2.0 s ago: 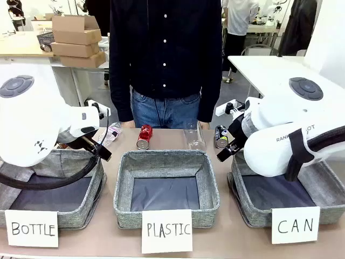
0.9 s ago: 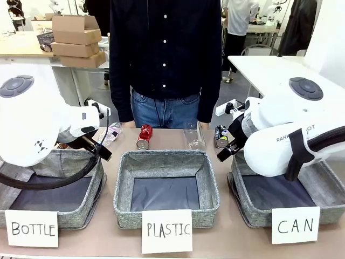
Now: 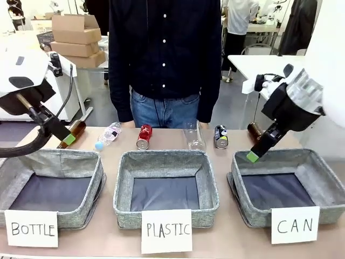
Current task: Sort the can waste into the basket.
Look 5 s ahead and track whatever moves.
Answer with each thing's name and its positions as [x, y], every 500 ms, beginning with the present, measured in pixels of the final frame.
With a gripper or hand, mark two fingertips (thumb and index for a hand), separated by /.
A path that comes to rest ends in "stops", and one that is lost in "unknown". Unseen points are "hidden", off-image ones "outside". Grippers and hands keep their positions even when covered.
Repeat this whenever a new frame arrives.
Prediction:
small plastic bottle with blue cap: [109, 135] [109, 135] [109, 135] [108, 135] hidden hidden [167, 147] [156, 193] [153, 192] stops
hand on the left: [134, 131]/[129, 137] [127, 133]/[116, 137] [121, 134]/[104, 137] [118, 137]/[99, 137] outside outside [171, 139]/[157, 162] [161, 180]/[154, 201] [147, 110]/[140, 118] [129, 127]/[124, 132] [126, 130]/[121, 136]
hand on the right: [198, 130]/[203, 136] [198, 130]/[202, 136] [198, 130]/[202, 136] [198, 130]/[202, 136] [197, 130]/[202, 136] [199, 129]/[203, 134] [201, 127]/[205, 132] [201, 126]/[204, 130] [196, 128]/[200, 134] [188, 127]/[192, 132] [188, 128]/[192, 133]
robot's left gripper: [70, 141]/[52, 123] [77, 127]/[68, 120] [61, 71]/[72, 94] [80, 64]/[86, 92] [72, 64]/[80, 91] stops
robot's right gripper: [268, 142]/[251, 157] [268, 144]/[254, 148] [299, 137]/[312, 112] [299, 121]/[314, 90] [293, 124]/[301, 95] [250, 117]/[231, 110] [253, 127]/[233, 122] [242, 128]/[221, 125] [228, 133]/[208, 132] [231, 141]/[211, 140] [228, 142]/[212, 141]

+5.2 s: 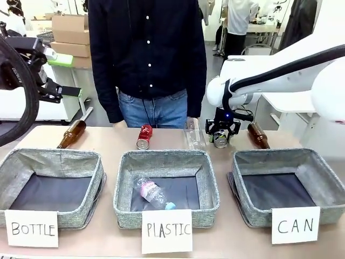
brown glass bottle: [72, 135] [72, 135] [72, 135] [128, 91] hidden hidden [128, 48] [69, 151] [47, 193] [49, 193] [50, 193]
black soda can: [220, 137] [221, 136] [223, 133] [261, 121] [300, 139] [309, 159] [301, 167] [277, 185] [268, 192] stops
hand on the left: [127, 131]/[122, 136] [123, 122]/[117, 126] [82, 135]/[65, 135] [137, 88]/[125, 101] outside outside [120, 28]/[121, 53] [77, 144]/[53, 153] [78, 174]/[53, 178] [109, 147]/[96, 152] [126, 131]/[120, 136]
hand on the right: [188, 128]/[192, 133] [194, 129]/[199, 134] [196, 129]/[201, 134] [196, 129]/[200, 135] [195, 130]/[200, 135] [194, 130]/[199, 135] [194, 129]/[198, 134] [194, 125]/[198, 128] [192, 124]/[197, 128] [189, 127]/[194, 131] [187, 128]/[191, 133]
robot's right gripper: [225, 142]/[213, 142] [223, 142]/[214, 141] [222, 141]/[218, 141] [259, 131]/[254, 131] [303, 159]/[299, 159] [314, 170]/[299, 172] [313, 168]/[299, 169] [315, 165]/[296, 165] [280, 139]/[271, 123] [250, 89]/[260, 59] [249, 92]/[258, 62]

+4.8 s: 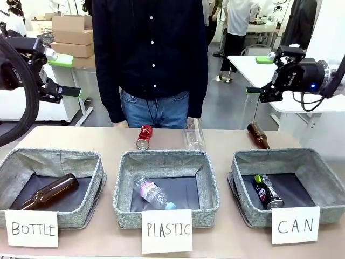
large clear plastic bottle: [195, 137] [195, 137] [195, 137] hidden hidden hidden hidden hidden hidden [171, 134] [167, 179]
hand on the left: [128, 131]/[122, 136] [123, 131]/[118, 136] [118, 131]/[113, 136] [119, 131]/[115, 136] [123, 131]/[118, 136] [126, 131]/[121, 136] [129, 131]/[124, 136] [132, 131]/[128, 136] [133, 131]/[128, 136] [131, 129]/[127, 135] [129, 127]/[124, 133]
hand on the right: [188, 128]/[192, 133] [185, 128]/[190, 133] [184, 127]/[188, 133] outside outside outside outside outside outside [171, 115]/[192, 148] [172, 156]/[185, 165]
robot's left gripper: [73, 64]/[81, 92] [73, 64]/[81, 92] [73, 64]/[81, 92] [73, 65]/[80, 92] [80, 87]/[76, 107] [82, 95]/[69, 107] [83, 91]/[69, 103] [83, 91]/[69, 103] [82, 88]/[67, 99] [94, 98]/[73, 105] [102, 99]/[81, 107]

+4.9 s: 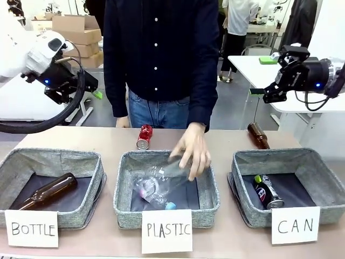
small plastic bottle with blue cap: [152, 193] [146, 192] [139, 188] stops
crushed red can: [144, 137] [144, 137] [144, 137] [144, 137] [144, 137] [143, 137] [142, 135] [130, 112] [41, 123] [22, 129] [22, 129]
large clear plastic bottle: [166, 177] [171, 187] stops
brown glass bottle: [259, 137] [259, 137] [259, 137] [259, 137] [259, 137] [259, 137] [259, 137] [257, 135] [189, 32] hidden [172, 0]
hand on the left: [129, 127]/[125, 133] [128, 128]/[123, 134] [122, 129]/[118, 135] outside outside outside outside [139, 131]/[134, 136] [136, 131]/[131, 136] [135, 131]/[130, 136] [133, 131]/[129, 137]
hand on the right: [170, 159]/[182, 167] [182, 147]/[197, 156] [196, 128]/[201, 132] [187, 128]/[191, 131] [188, 128]/[193, 132] [198, 128]/[204, 129] [242, 139]/[257, 137] [248, 138]/[264, 135] [193, 27]/[192, 39] [176, 1]/[170, 5] [176, 0]/[169, 4]
robot's left gripper: [100, 98]/[80, 106] [133, 121]/[113, 125] [156, 142]/[136, 141] [155, 138]/[136, 136] [152, 138]/[147, 137] [147, 138]/[147, 138] [150, 138]/[142, 137] [137, 112]/[128, 113] [49, 123]/[47, 124] [31, 133]/[30, 134] [31, 132]/[31, 132]

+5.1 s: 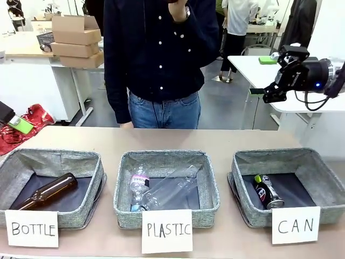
crushed red can: [22, 129] [40, 137] [100, 148] [257, 182] [280, 189] [279, 187] [282, 186] [277, 201] [284, 205] stops
black soda can: [268, 192] [268, 192] [268, 192] [268, 192] hidden hidden [265, 192] [267, 190] [269, 187] stops
robot's left gripper: [31, 132]/[31, 132] [48, 140]/[48, 140] [106, 155]/[110, 153] [264, 195]/[260, 180] [302, 189]/[298, 173] [279, 197]/[275, 185] [301, 191]/[291, 169] [296, 188]/[285, 165] [273, 175]/[256, 156] [168, 125]/[153, 128] [48, 92]/[45, 114]
robot's right gripper: [250, 91]/[260, 61] [259, 95]/[268, 66] [290, 104]/[299, 77] [332, 125]/[343, 97] outside outside outside outside outside [282, 126]/[291, 100] [235, 118]/[237, 94]

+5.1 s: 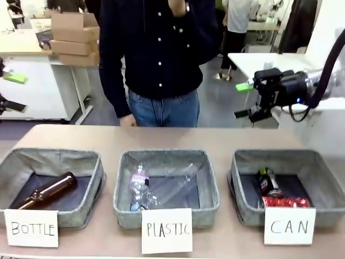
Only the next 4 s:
brown glass bottle: hidden hidden hidden [58, 160] [64, 186] [71, 192] stops
hand on the left: [136, 126]/[130, 132] outside outside [67, 163]/[42, 161] [65, 178]/[49, 180] [108, 141]/[101, 146] [132, 120]/[126, 126] [125, 129]/[120, 134] [131, 131]/[126, 136]
hand on the right: outside outside outside [199, 122]/[201, 126] [197, 124]/[199, 128] [192, 126]/[196, 130] [189, 127]/[194, 131] [188, 128]/[193, 132] [194, 128]/[199, 133]
robot's left gripper: [31, 86]/[31, 111] [39, 89]/[38, 113] stops

